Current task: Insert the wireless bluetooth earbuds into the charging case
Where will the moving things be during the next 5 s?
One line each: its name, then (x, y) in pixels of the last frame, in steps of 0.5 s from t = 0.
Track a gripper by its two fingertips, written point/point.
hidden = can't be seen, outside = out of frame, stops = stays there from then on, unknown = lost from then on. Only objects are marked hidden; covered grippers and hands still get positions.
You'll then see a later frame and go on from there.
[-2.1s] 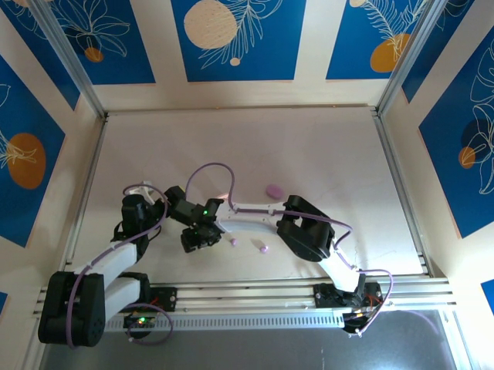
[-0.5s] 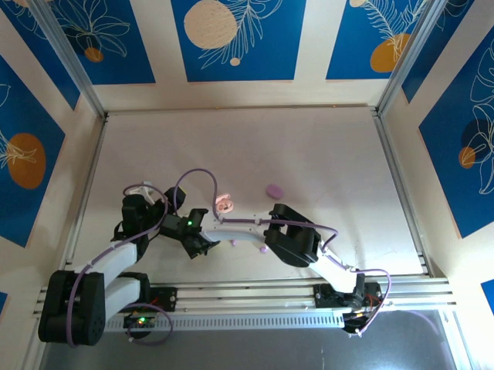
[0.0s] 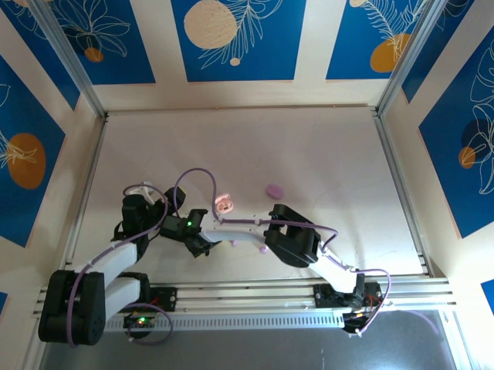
robot's left gripper: (167, 203)/(182, 190) (167, 202)/(181, 190) (167, 202)/(182, 190) (167, 202)/(182, 190) (168, 202)/(182, 191) (168, 203)/(182, 191) (168, 203)/(182, 191) (168, 203)/(182, 191) (168, 203)/(183, 191) (169, 204)/(184, 192) (181, 204)/(196, 194)
robot's right gripper: (202, 245)/(215, 236) (212, 241)/(224, 232) (212, 241)/(224, 233) (212, 235)/(221, 234) (210, 233)/(218, 233) (208, 232)/(217, 233) (209, 235)/(218, 236) (209, 236)/(217, 237) (211, 235)/(216, 237) (211, 234)/(214, 235) (226, 212)/(229, 212)

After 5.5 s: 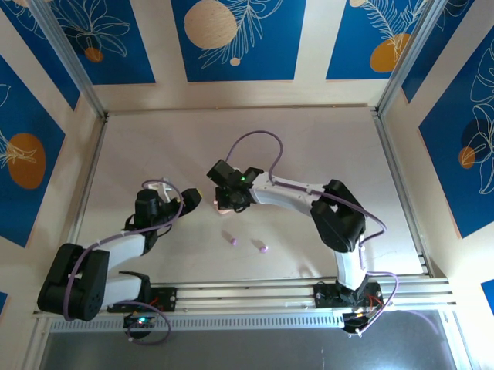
robot's left gripper: (185, 201)/(200, 193) (182, 199)/(198, 191) (182, 199)/(198, 191) (182, 199)/(198, 191) (182, 199)/(198, 191) (188, 201)/(198, 196) (197, 198)/(201, 196) stops
robot's right gripper: (226, 202)/(229, 202) (222, 203)/(225, 202) (222, 205)/(225, 204) (220, 206)/(226, 205) (218, 207)/(225, 205) (222, 189)/(227, 189) (218, 187)/(219, 187) (219, 192)/(221, 192) (221, 195)/(222, 195) (225, 205)/(226, 204) (228, 206)/(231, 206)

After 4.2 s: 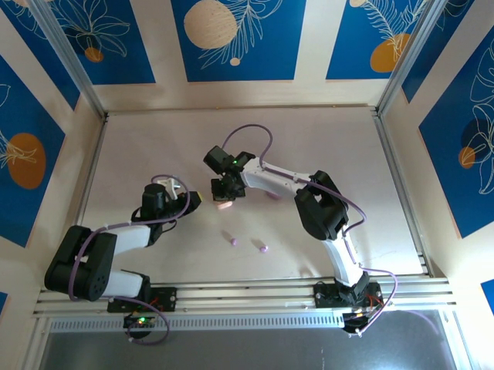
pink charging case: (223, 201) (225, 206) (224, 207) (224, 207) (224, 207) (224, 208) (224, 208) (225, 208) hidden hidden (217, 193)
robot's left gripper: (197, 198)/(201, 196) (198, 198)/(202, 196) (203, 196)/(208, 194) (205, 195)/(209, 193) (211, 196)/(215, 195) (218, 198)/(221, 197) (220, 200)/(224, 199) (190, 194)/(208, 190) (169, 194)/(189, 188) (169, 197)/(190, 191) (173, 197)/(193, 191)
robot's right gripper: (222, 198)/(224, 198) (226, 204)/(228, 204) (233, 214)/(236, 213) (231, 214)/(233, 214) (232, 214)/(234, 214) (235, 213)/(237, 214) (238, 214)/(240, 215) (226, 209)/(239, 208) (222, 210)/(235, 207) (216, 200)/(228, 198) (223, 200)/(239, 196)

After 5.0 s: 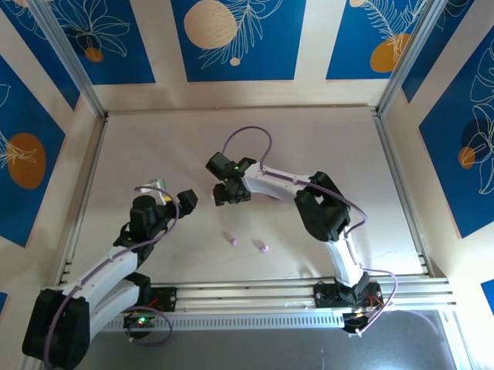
purple charging case: (275, 192) (275, 192) (273, 193) (266, 198) (257, 202) (257, 202) (259, 201) (257, 199) (255, 197) (254, 194) (246, 196)
robot's left gripper: (172, 197)/(193, 191) (192, 199)/(212, 198) (199, 198)/(219, 198) (199, 198)/(219, 198) (199, 198)/(220, 198) (201, 198)/(221, 198) (201, 198)/(221, 198) (201, 198)/(221, 198) (204, 200)/(223, 200) (220, 201)/(230, 201) (228, 202)/(237, 201)
robot's right gripper: (223, 200)/(239, 196) (258, 185)/(275, 185) (263, 183)/(280, 185) (252, 192)/(269, 193) (250, 199)/(266, 199) (252, 197)/(269, 196) (253, 200)/(266, 199) (253, 199)/(264, 199) (252, 199)/(261, 199) (251, 190)/(258, 192) (244, 190)/(250, 193)

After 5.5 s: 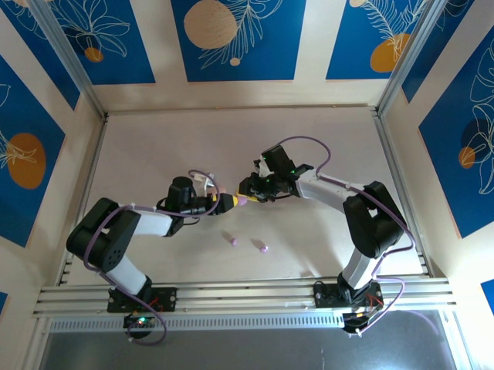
purple charging case: (242, 198) (241, 199) (242, 200) (240, 200) (239, 205) (238, 209) (238, 213) (239, 211) (239, 209) stops
robot's left gripper: (229, 202)/(237, 201) (229, 202)/(237, 201) (228, 203)/(235, 202) (226, 203)/(234, 202) (225, 202)/(233, 201) (202, 197)/(213, 193) stops
robot's right gripper: (239, 193)/(245, 196) (239, 194)/(245, 196) (240, 195)/(246, 198) (242, 196)/(247, 198) (245, 208)/(251, 211) (237, 205)/(250, 205) (234, 212)/(248, 208) (233, 212)/(248, 207) (234, 214)/(248, 209) (234, 210)/(250, 205) (235, 208)/(252, 203)

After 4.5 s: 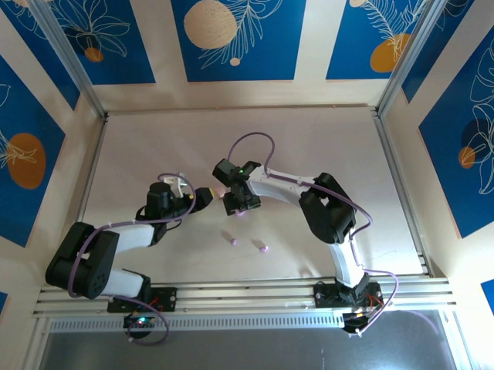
purple charging case: (240, 208) (242, 207) (244, 207) (248, 206) (251, 205) stops
robot's left gripper: (199, 197)/(212, 192) (199, 197)/(212, 192) (199, 197)/(212, 192) (199, 197)/(212, 192) (201, 199)/(214, 194) (203, 197)/(216, 192) (203, 197)/(218, 192) (205, 196)/(219, 193) (208, 199)/(225, 198) stops
robot's right gripper: (234, 210)/(250, 205) (235, 208)/(252, 203) (238, 207)/(252, 203) (240, 205)/(254, 202) (245, 206)/(258, 203) (247, 203)/(261, 200) (247, 202)/(263, 199) (246, 202)/(263, 199) (246, 201)/(265, 198) stops

